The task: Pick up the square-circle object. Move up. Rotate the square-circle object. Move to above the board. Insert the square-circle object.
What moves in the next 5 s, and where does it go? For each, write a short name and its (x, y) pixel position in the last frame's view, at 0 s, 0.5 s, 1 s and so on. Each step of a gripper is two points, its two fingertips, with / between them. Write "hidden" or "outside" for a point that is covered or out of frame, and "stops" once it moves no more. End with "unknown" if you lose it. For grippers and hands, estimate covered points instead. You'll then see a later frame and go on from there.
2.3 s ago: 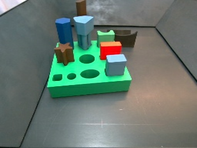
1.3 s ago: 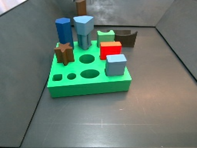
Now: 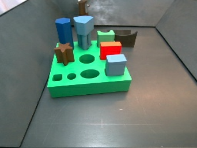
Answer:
brown two-legged square-circle peg: (84, 19) (83, 19) (83, 16) (83, 7) (85, 3) (86, 1) (86, 1) (85, 2) (85, 7) (86, 17) (86, 24)
gripper: (88, 13)/(81, 11) (87, 13)/(80, 12) (87, 10)/(81, 8) (87, 0)/outside outside outside outside outside (91, 3)/(81, 3) (91, 17)/(82, 16) (98, 20)/(78, 20)

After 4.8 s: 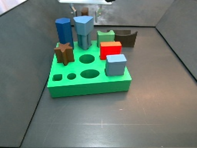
brown two-legged square-circle peg: (86, 24) (86, 24) (86, 24) (86, 24) (86, 24) (86, 24) (86, 24) (86, 24) (86, 24) (88, 22) (91, 15)
gripper: (96, 22)/(79, 22) (98, 12)/(77, 12) (97, 1)/(75, 1) (96, 2)/outside (94, 3)/outside (91, 3)/outside (87, 3)/outside (85, 6)/(86, 1) (86, 21)/(87, 14) (88, 20)/(89, 17) (93, 6)/(93, 3)

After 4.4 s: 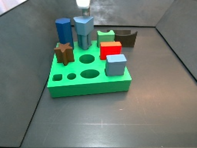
brown two-legged square-circle peg: (87, 24) (90, 17) (94, 9) (95, 2) (96, 1) (97, 2) (98, 2) (96, 2) (90, 8) (78, 23) (67, 38)
gripper: (87, 22)/(88, 18) (92, 9)/(92, 6) outside outside outside outside outside outside outside (73, 16)/(54, 16) (74, 35)/(56, 36)

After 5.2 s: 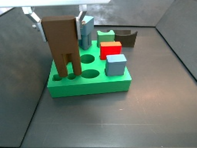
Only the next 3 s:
brown two-legged square-circle peg: (62, 44) (58, 46) (54, 48) (52, 52) (52, 61) (54, 67) (58, 69)
gripper: (73, 38)/(56, 40) (68, 43)/(51, 45) (66, 43)/(49, 44) (59, 42)/(43, 44) (61, 55)/(46, 57) (63, 61)/(48, 63) (68, 63)/(53, 64)

